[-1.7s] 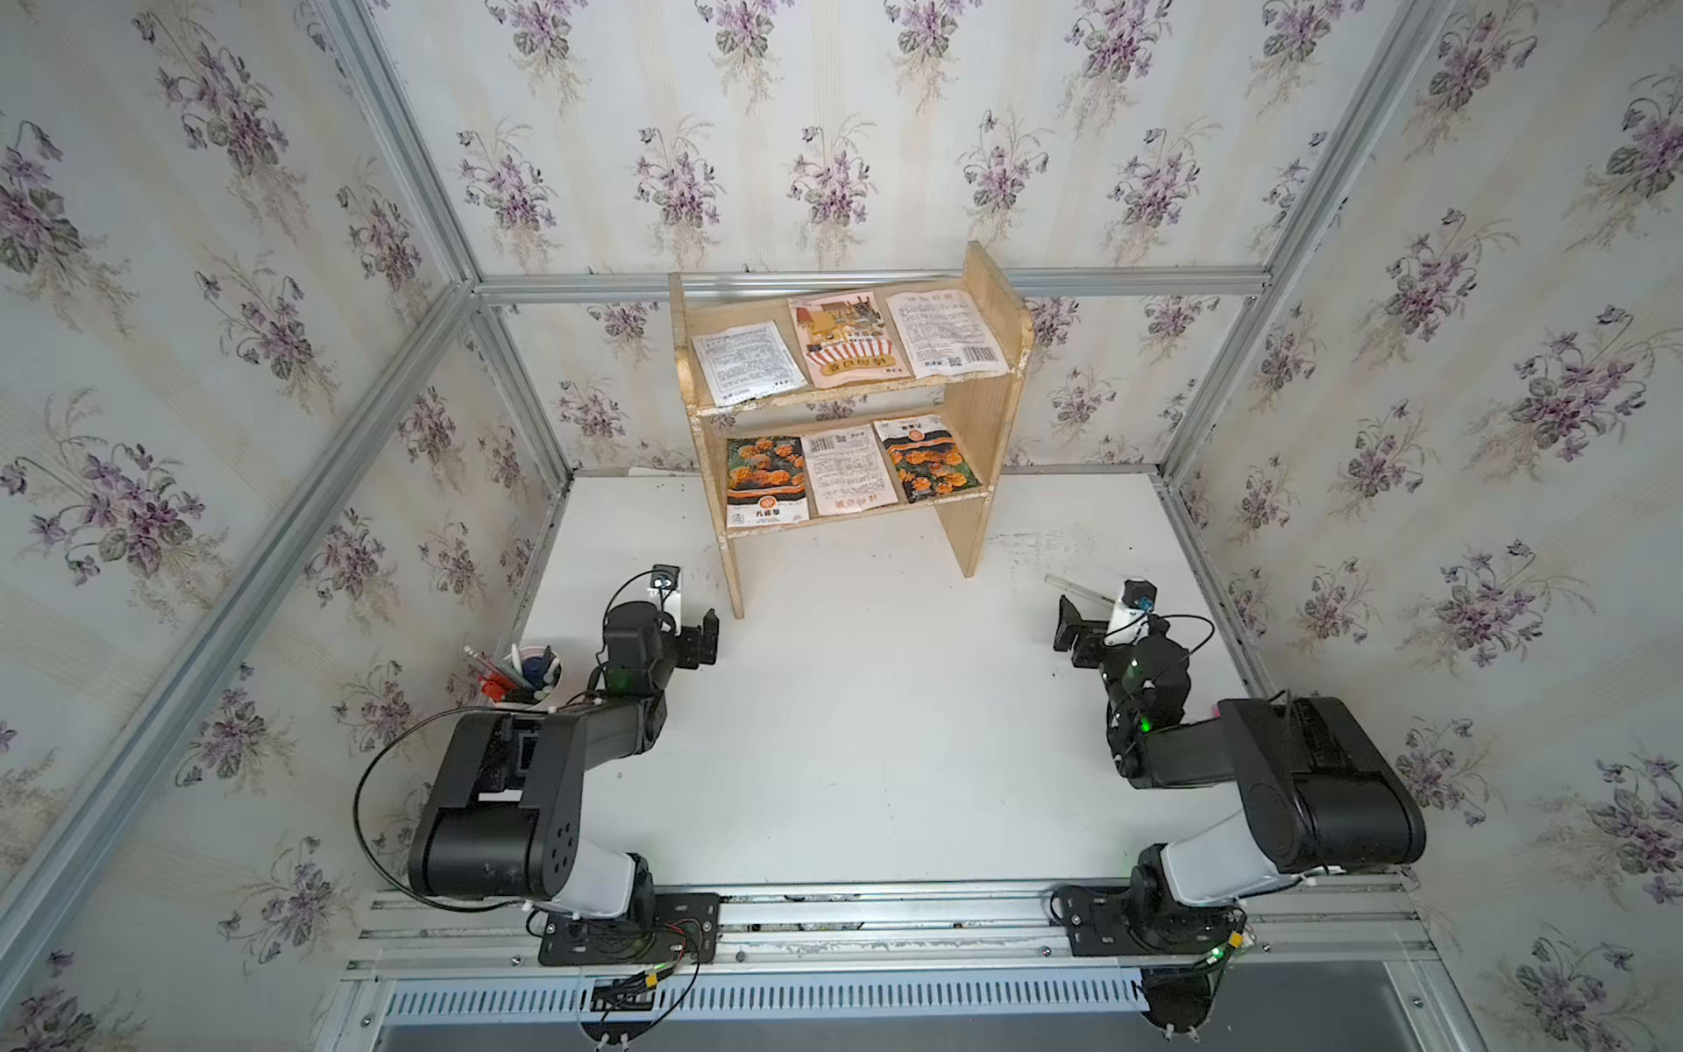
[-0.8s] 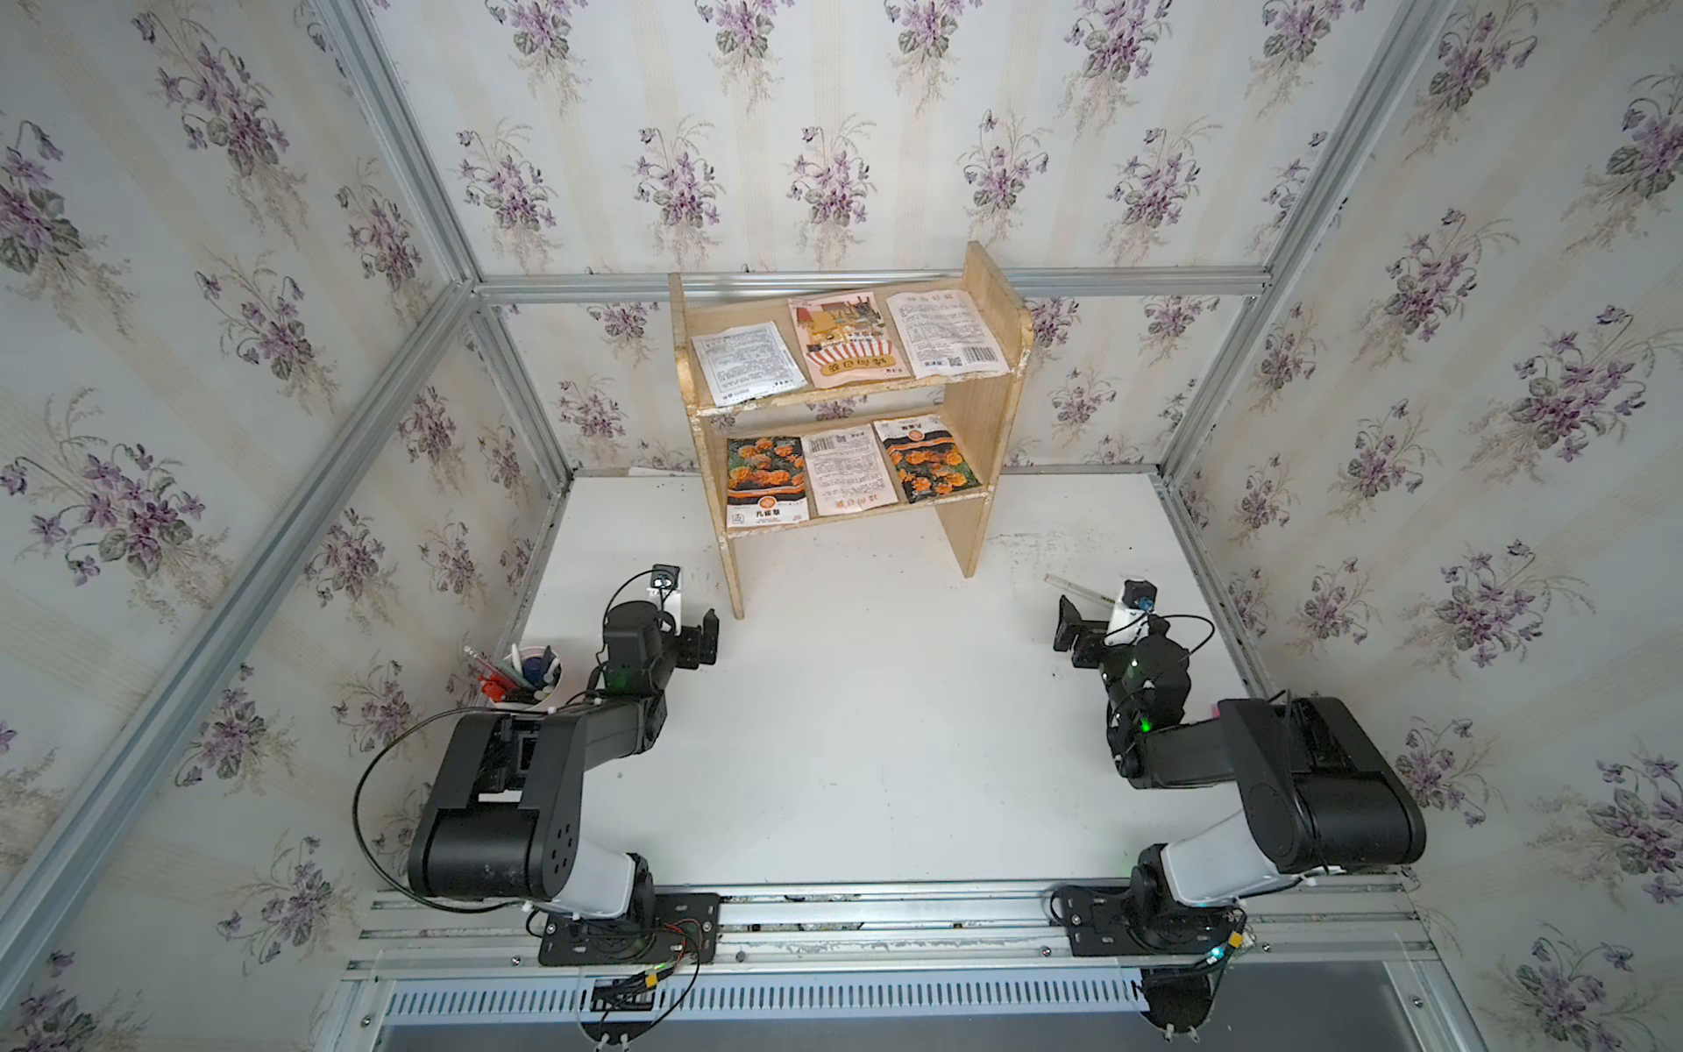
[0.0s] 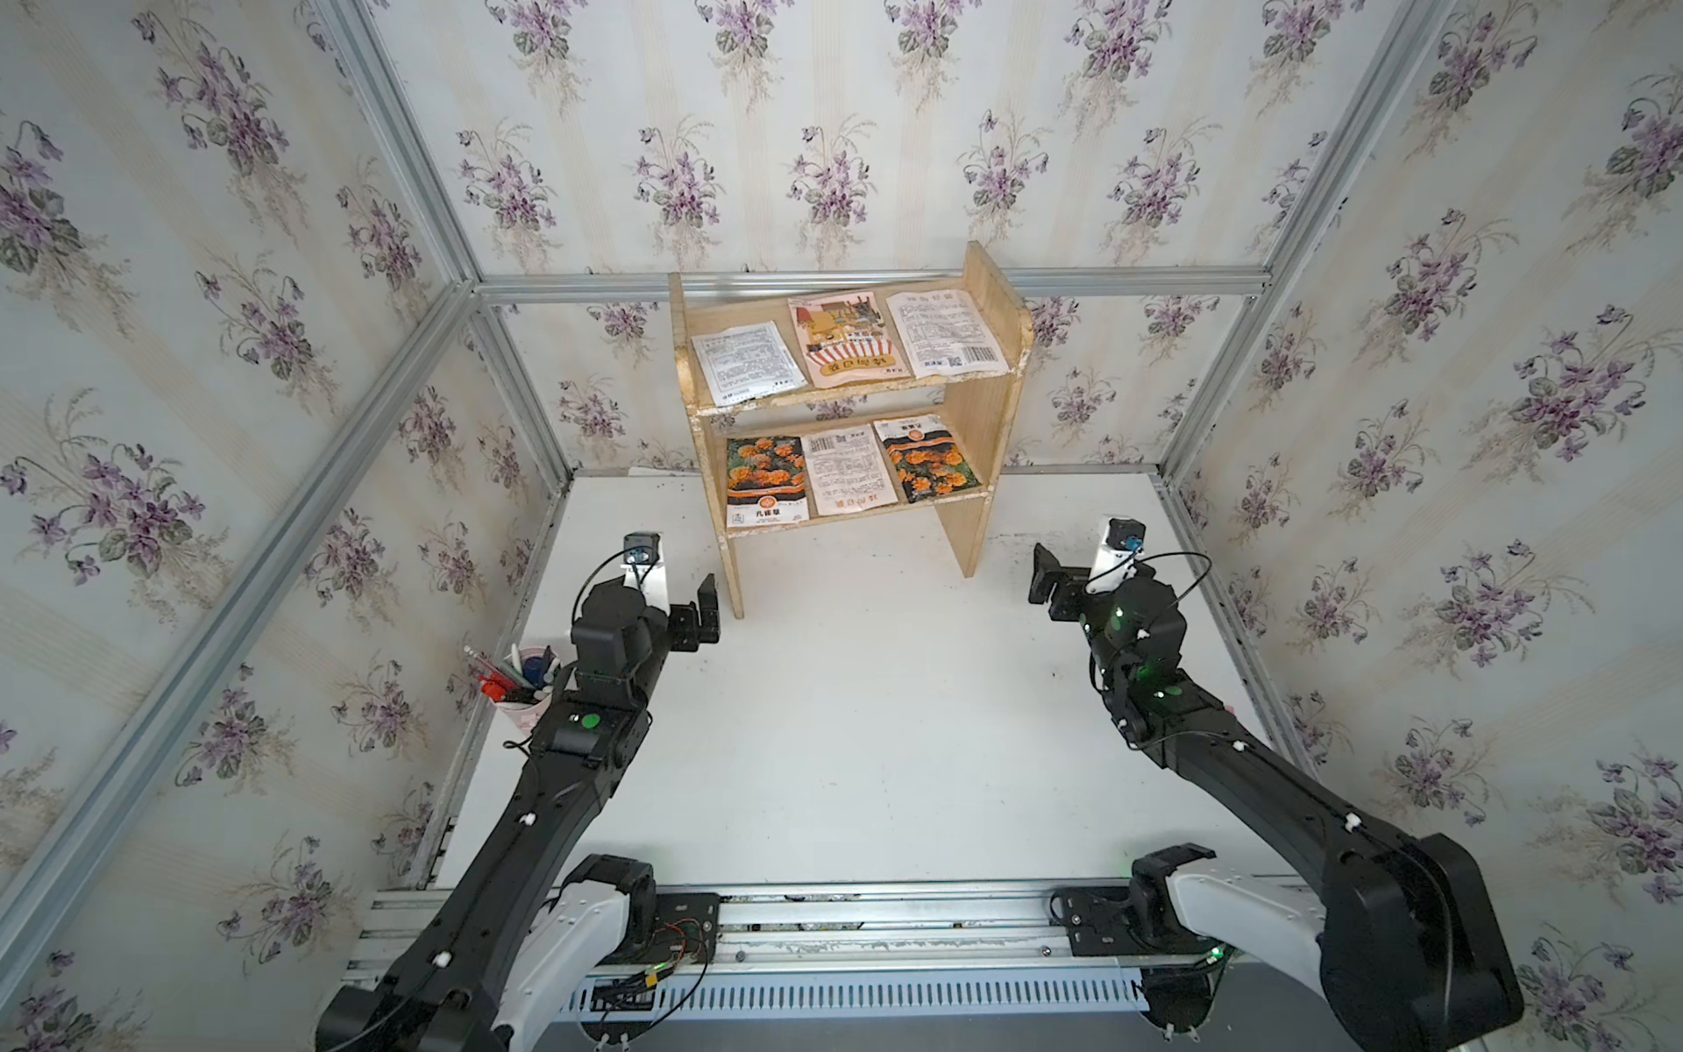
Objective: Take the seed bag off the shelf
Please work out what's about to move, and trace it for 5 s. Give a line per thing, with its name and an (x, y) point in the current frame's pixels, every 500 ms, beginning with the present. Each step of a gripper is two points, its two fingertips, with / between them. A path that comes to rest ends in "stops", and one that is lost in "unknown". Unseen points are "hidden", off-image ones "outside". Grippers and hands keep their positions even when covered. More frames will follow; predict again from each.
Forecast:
robot's left gripper: (637, 576)/(711, 580) (652, 549)/(731, 550) (684, 527)/(749, 499) (712, 485)/(756, 436) (730, 453)/(755, 412) (718, 432)/(730, 402) (721, 420)/(729, 397) (719, 413)/(725, 395) (721, 410)/(726, 393) (725, 402)/(726, 399) (736, 399)/(737, 397)
robot's right gripper: (1039, 547)/(1108, 550) (1024, 542)/(1090, 546) (1036, 546)/(1098, 554) (1036, 556)/(1093, 564) (1042, 563)/(1096, 572) (1042, 571)/(1093, 580) (1041, 573)/(1091, 582) stops

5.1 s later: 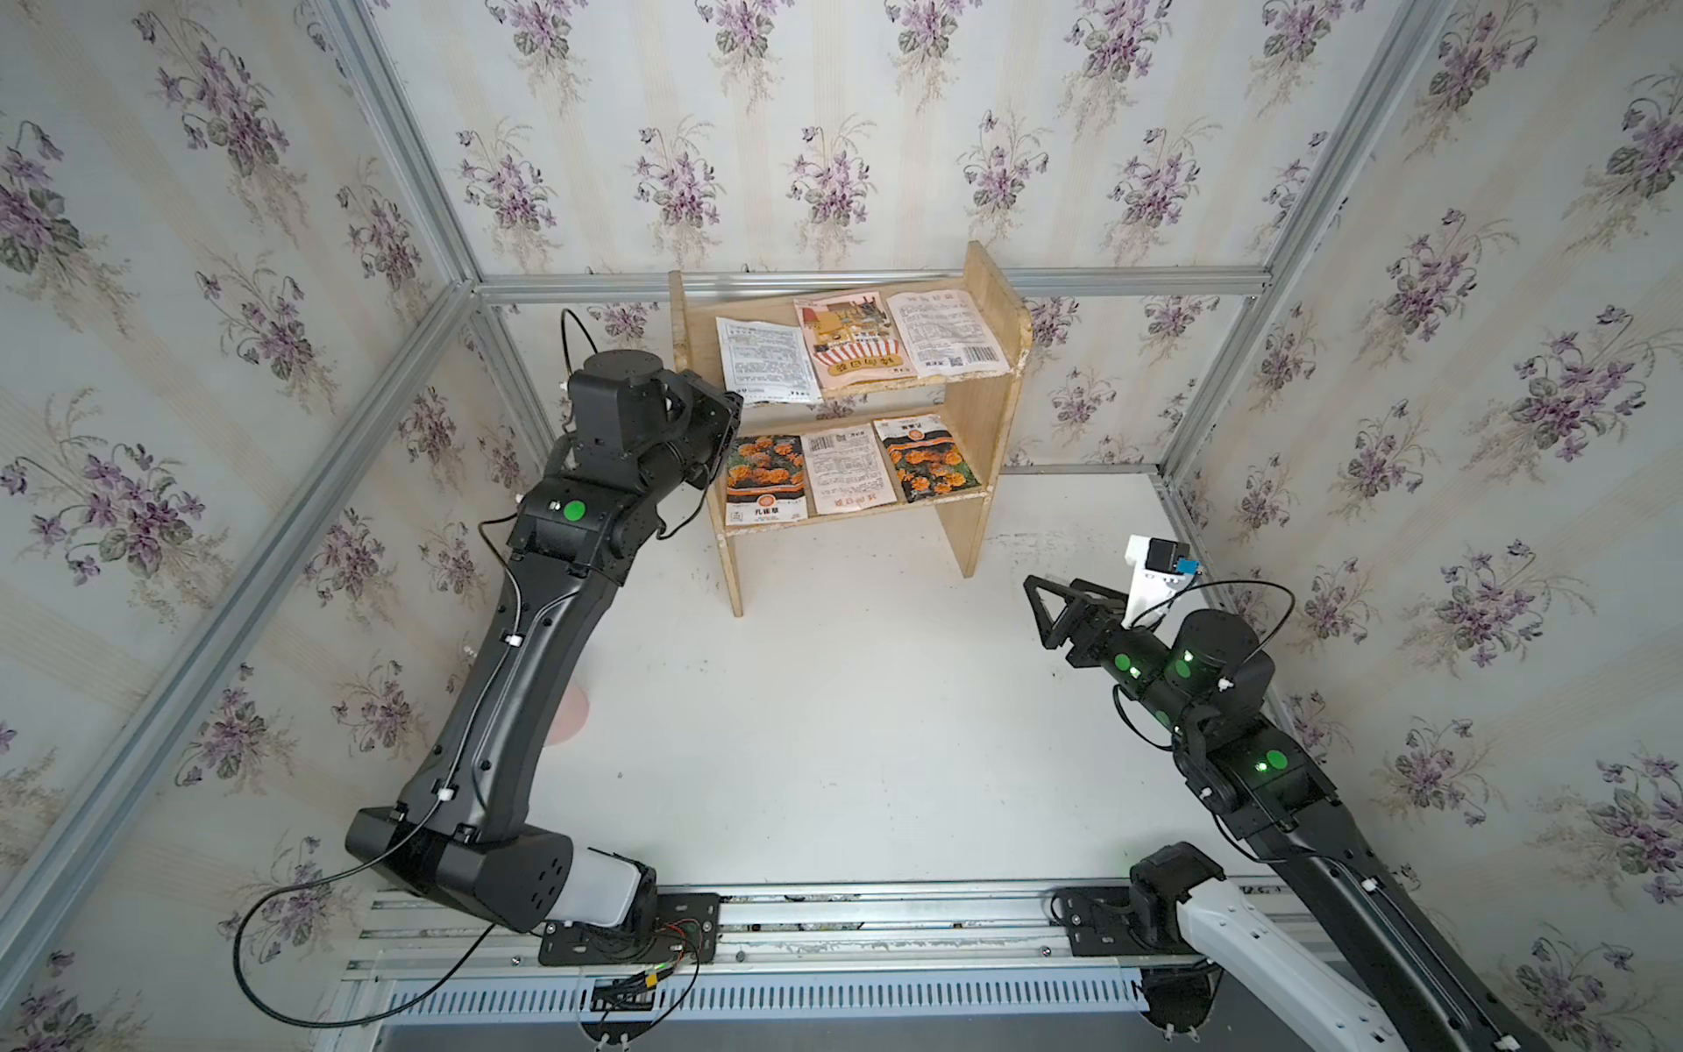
white seed bag with printed text: (768, 360) (752, 339) (777, 327) (802, 316) (829, 344) (850, 389) (882, 437) (908, 453) (923, 460) (930, 469) (937, 480)
robot's left gripper: (735, 398)/(736, 396) (731, 357)/(732, 355) (765, 341)/(766, 340) (758, 359)/(759, 359) (764, 377)/(766, 376) (786, 435)/(787, 435) (810, 482)/(811, 482) (838, 495)/(839, 496) (845, 501)/(847, 502) (842, 506)/(843, 506) (815, 510)/(845, 523)
robot's right gripper: (1028, 580)/(1072, 583) (1011, 582)/(1045, 578) (994, 559)/(1008, 558) (1000, 556)/(1035, 567) (999, 574)/(1040, 586) (983, 542)/(994, 550) (979, 499)/(976, 501) (946, 491)/(940, 490) (931, 498)/(925, 495) (932, 501)/(931, 500) (944, 510)/(944, 509)

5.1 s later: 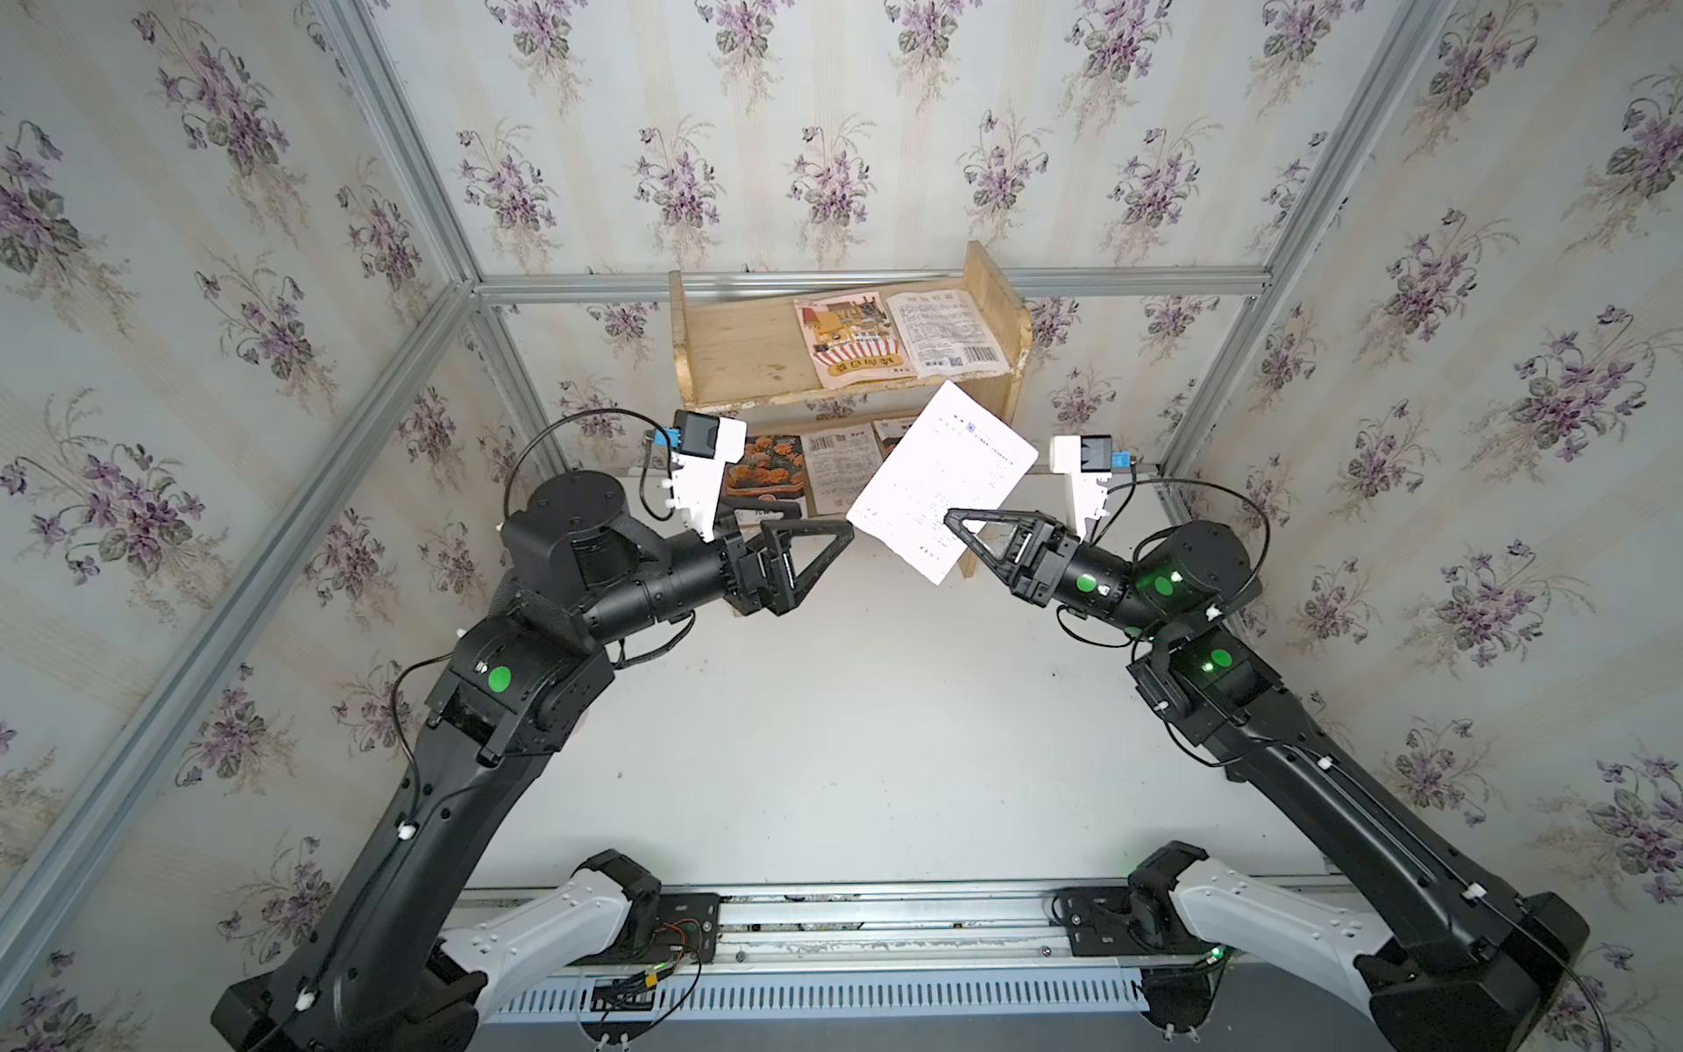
white seed bag with printed text: (941, 481) (986, 550) (981, 605) (984, 611) (987, 618) stops
robot's left gripper: (798, 508)/(848, 528) (758, 535)/(823, 575) (756, 571)/(820, 612) (760, 595)/(820, 638) (767, 609)/(824, 653) (770, 617)/(826, 661) (769, 618)/(825, 661) (769, 613)/(825, 654) (775, 559)/(838, 587) (782, 442)/(857, 456) (792, 356)/(873, 361)
robot's right gripper: (949, 515)/(949, 514) (996, 573)/(998, 573) (994, 620)/(996, 620) (997, 628)/(1000, 628) (999, 625)/(1002, 625) (1013, 628)/(1017, 628) (1013, 622)/(1042, 620) (1001, 601)/(1029, 604) (966, 603)/(1006, 601) (965, 597)/(1004, 585) (988, 571)/(1028, 554)

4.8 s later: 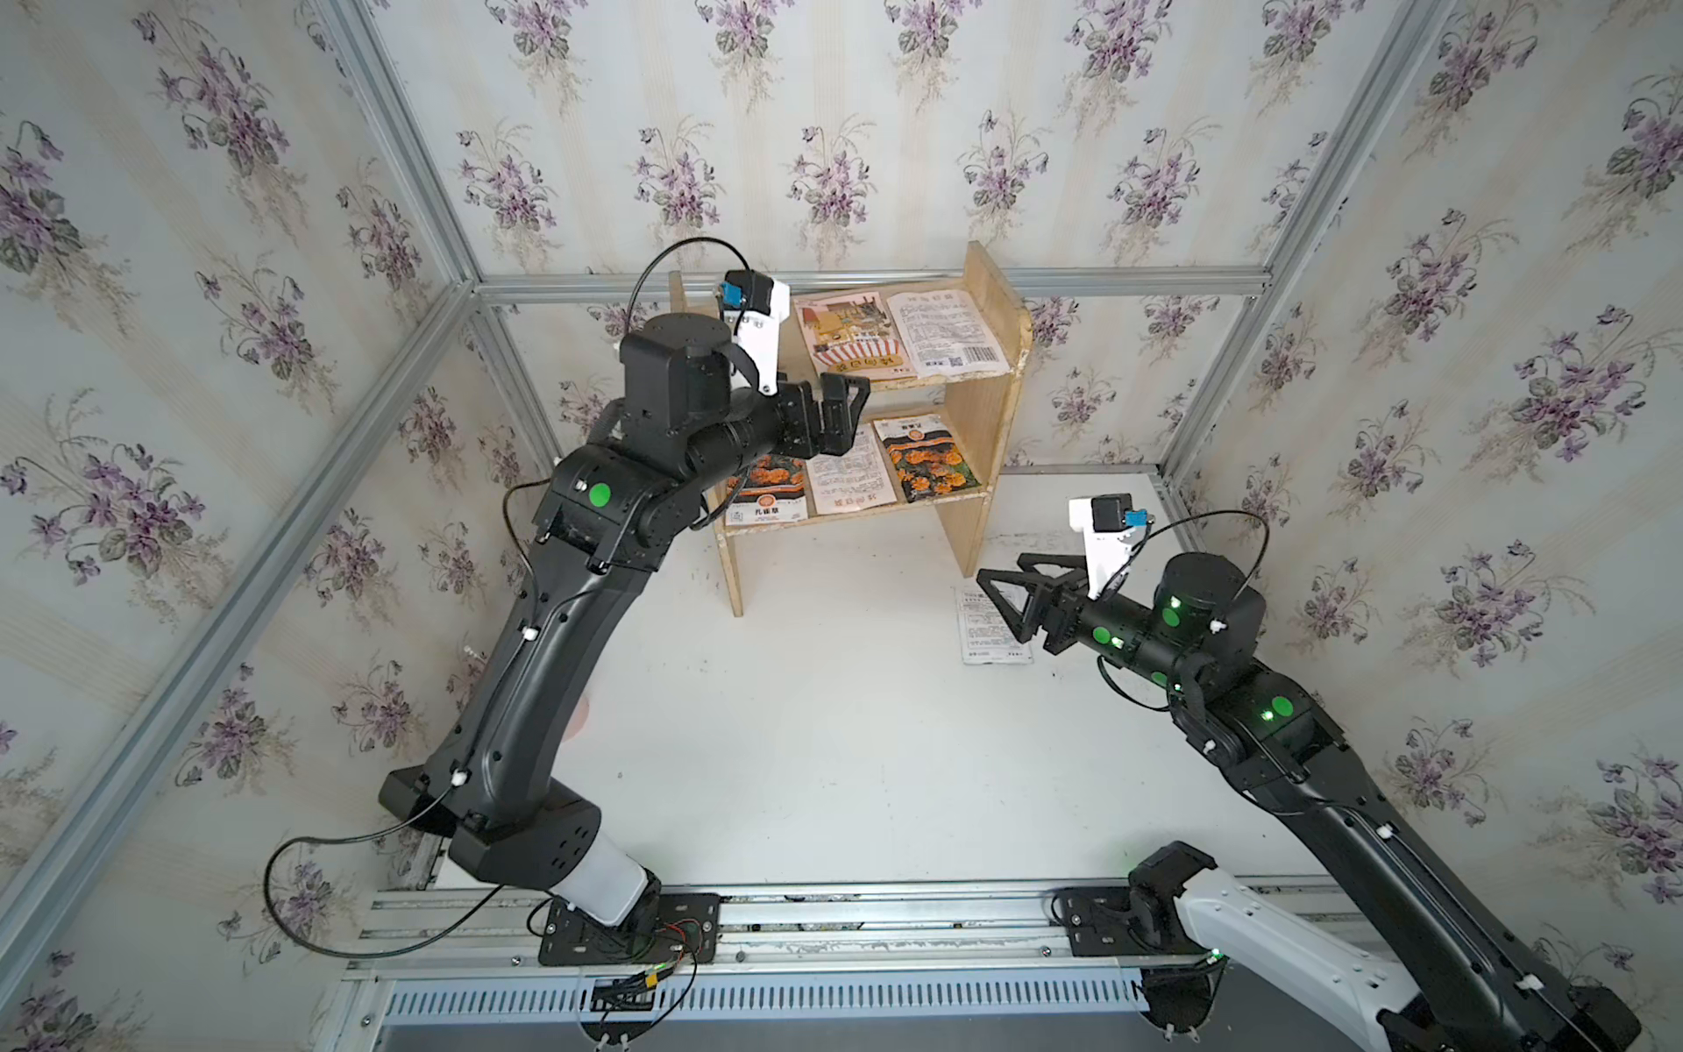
robot's left gripper: (785, 378)/(865, 384) (806, 347)/(888, 357) (813, 330)/(892, 348) (820, 335)/(896, 359) (812, 350)/(887, 382) (796, 318)/(877, 347) (779, 333)/(862, 366) (734, 444)/(816, 491) (721, 575)/(790, 628) (687, 616)/(757, 663) (684, 621)/(755, 665)
robot's right gripper: (980, 574)/(1019, 560) (1001, 576)/(1045, 556) (1018, 582)/(1065, 552) (1032, 586)/(1078, 554) (1024, 592)/(1068, 560) (1024, 592)/(1067, 560) (1000, 560)/(1043, 542) (972, 471)/(1000, 483) (950, 418)/(963, 434) (897, 399)/(908, 413) (882, 384)/(893, 398)

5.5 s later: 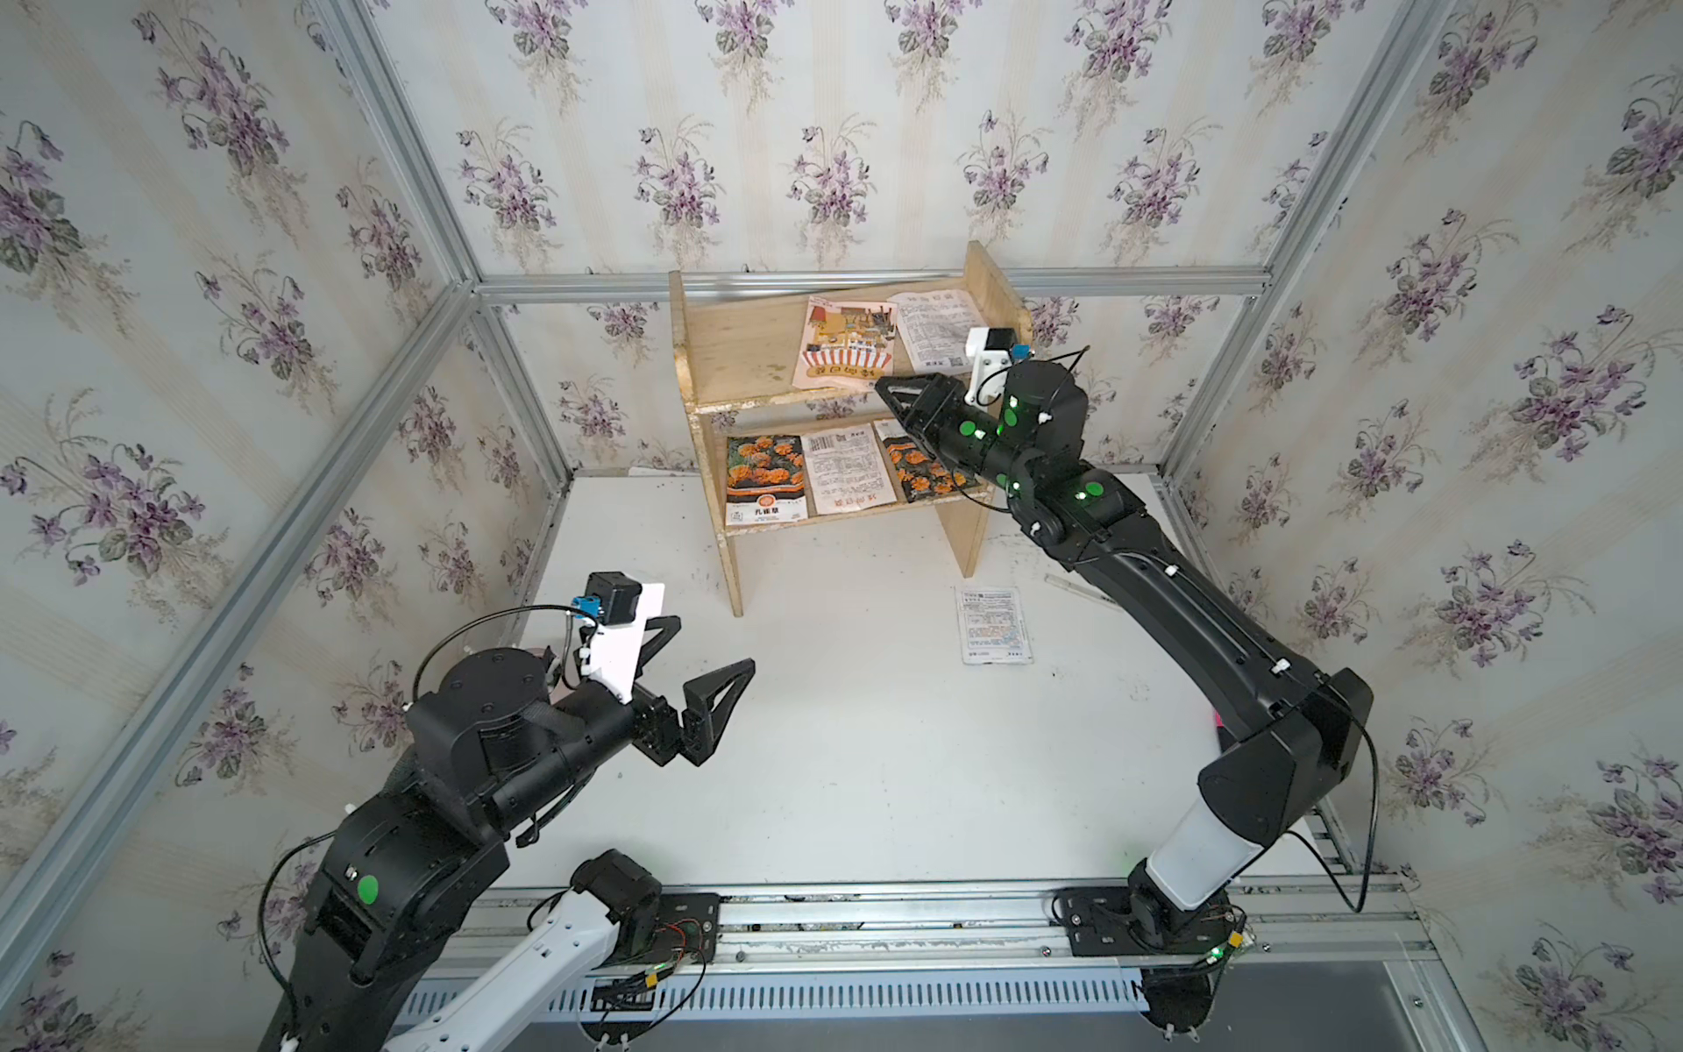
orange seed bag with red stripes: (847, 345) (847, 345) (839, 318) (861, 333) (866, 401) (859, 472) (838, 522) (838, 533) (852, 533) (859, 540) (871, 571)
robot's left gripper: (682, 621)/(754, 664) (682, 621)/(754, 663) (682, 625)/(754, 664) (709, 601)/(776, 627) (747, 567)/(803, 582) (776, 539)/(822, 555) (803, 540)/(835, 552) (814, 545)/(826, 550) (822, 551)/(825, 552) (826, 555)/(828, 555) (842, 583)/(843, 583)
robot's right gripper: (880, 382)/(891, 397) (878, 377)/(888, 391) (880, 379)/(881, 381) (901, 384)/(903, 385) (927, 459)/(928, 460) (927, 540)/(928, 539) (927, 581)/(927, 580) (931, 583)/(931, 582) (941, 587)/(941, 587) (946, 591)/(949, 585) (962, 612)/(985, 594)

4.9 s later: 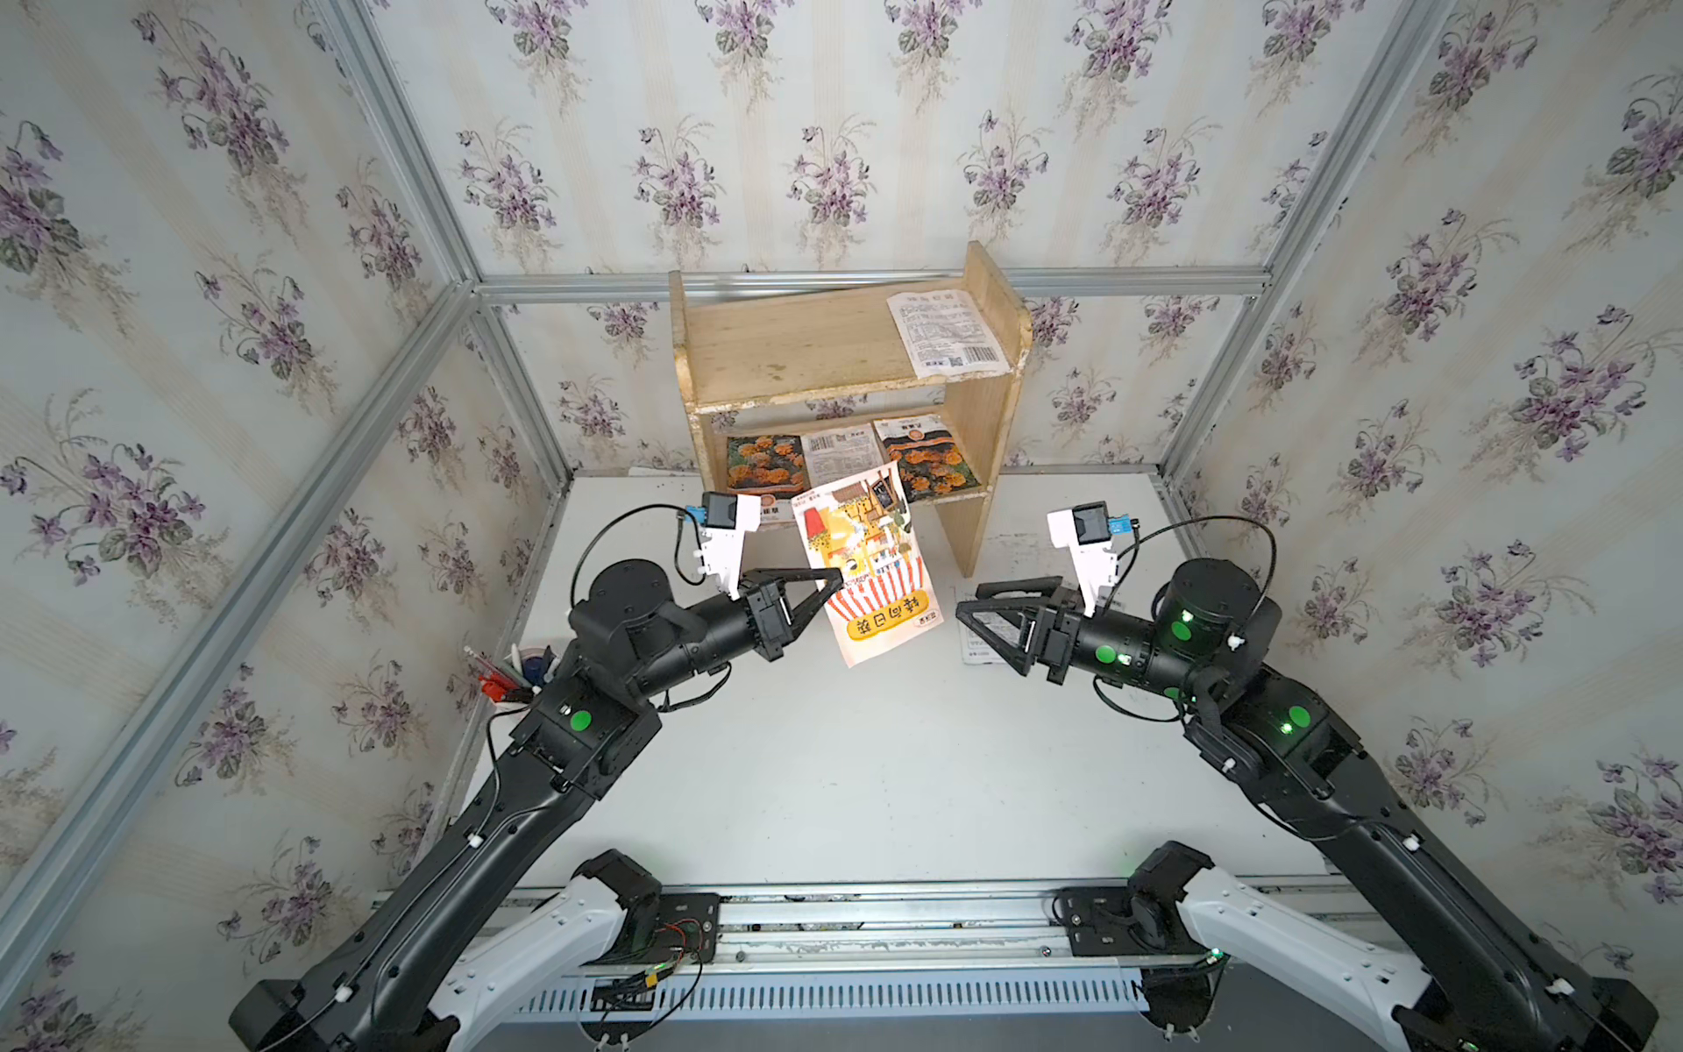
orange seed bag with red stripes: (868, 563) (893, 618) (911, 623) (916, 626) stops
robot's left gripper: (838, 575)/(839, 575) (870, 619)/(871, 620) (894, 622)/(896, 622) (899, 621)/(901, 621) (901, 623)/(904, 623) (897, 623)/(900, 623) (891, 621)/(905, 621) (876, 620)/(898, 620) (866, 616)/(891, 617) (855, 604)/(890, 611) (793, 589)/(864, 611)
robot's right gripper: (959, 608)/(977, 591) (970, 648)/(1013, 630) (975, 654)/(1023, 639) (977, 658)/(1026, 643) (980, 659)/(1031, 644) (982, 661)/(1032, 646) (983, 664)/(1034, 648) (984, 664)/(1036, 648) (986, 657)/(1040, 643) (992, 603)/(1050, 593) (972, 483)/(1036, 473)

